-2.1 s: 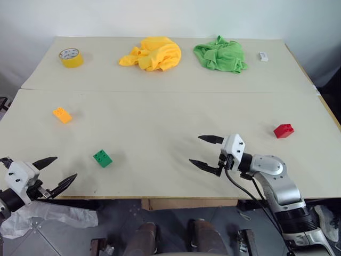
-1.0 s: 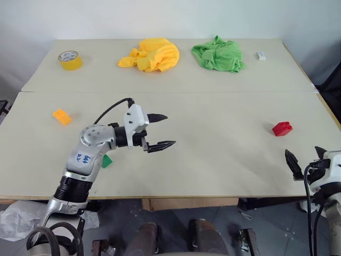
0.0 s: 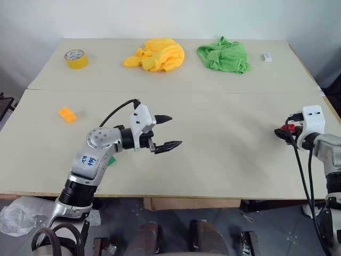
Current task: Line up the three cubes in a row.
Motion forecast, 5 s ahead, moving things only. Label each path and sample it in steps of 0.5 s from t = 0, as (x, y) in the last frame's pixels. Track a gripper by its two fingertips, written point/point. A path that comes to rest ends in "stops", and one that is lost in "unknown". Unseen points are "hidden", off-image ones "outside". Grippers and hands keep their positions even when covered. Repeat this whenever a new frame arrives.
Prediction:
red toy block: (287, 131) (263, 134) (233, 137) (211, 144) (209, 144) (207, 144) (210, 144) (208, 144) (213, 145) (210, 143) (210, 143)
green toy block: (107, 158) (106, 158) (105, 159) (103, 159) (103, 159) (101, 160) (104, 158) (103, 156) (128, 142) (180, 140) (178, 141)
orange toy block: (68, 115) (66, 115) (64, 115) (62, 116) (62, 115) (59, 117) (64, 115) (61, 116) (68, 113) (64, 115) (63, 115)
left gripper: (173, 118)/(182, 142) (167, 119)/(177, 142) (161, 120)/(172, 142) (156, 120)/(167, 142) (132, 121)/(145, 141) (38, 141)/(62, 151) (39, 177)/(59, 186) (94, 153)/(106, 169) (124, 139)/(131, 148) (176, 134)/(177, 146) (169, 127)/(169, 145)
right gripper: (290, 127)/(274, 131) (261, 129)/(252, 135) (228, 135)/(225, 143) (202, 141)/(204, 153) (198, 132)/(198, 152) (192, 119)/(190, 147) (191, 134)/(193, 166) (204, 138)/(206, 168) (216, 138)/(214, 167) (229, 135)/(222, 162) (222, 131)/(215, 159)

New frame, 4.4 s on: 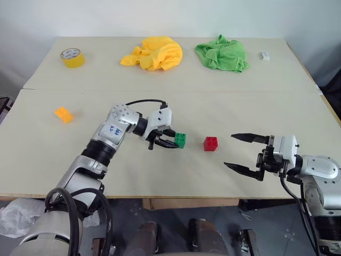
orange toy block: (64, 115) (63, 115) (62, 115) (63, 115) (71, 111) (68, 112) (65, 113) (74, 114) (97, 102) (144, 139) (156, 140)
left gripper: (178, 135)/(179, 146) (170, 129)/(170, 145) (163, 122)/(162, 145) (63, 140)/(85, 151) (22, 162)/(51, 157) (42, 126)/(63, 121) (55, 112)/(68, 107) (72, 105)/(86, 117) (95, 94)/(102, 97) (150, 131)/(150, 141) (163, 134)/(161, 147)
right gripper: (231, 135)/(224, 163) (224, 132)/(217, 159) (217, 129)/(210, 156) (194, 117)/(189, 146) (191, 117)/(186, 147) (201, 111)/(192, 138) (208, 108)/(196, 135) (212, 111)/(199, 136) (214, 112)/(201, 137) (216, 118)/(204, 142) (222, 122)/(207, 146)

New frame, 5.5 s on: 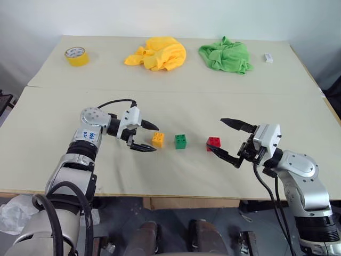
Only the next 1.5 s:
orange toy block: (158, 140) (158, 141) (153, 140) (149, 140)
left gripper: (159, 130)/(157, 150) (157, 134)/(158, 147) (144, 127)/(145, 141) (125, 116)/(126, 133)
right gripper: (220, 119)/(206, 144) (219, 122)/(205, 146) (223, 126)/(213, 151) (231, 130)/(224, 156)

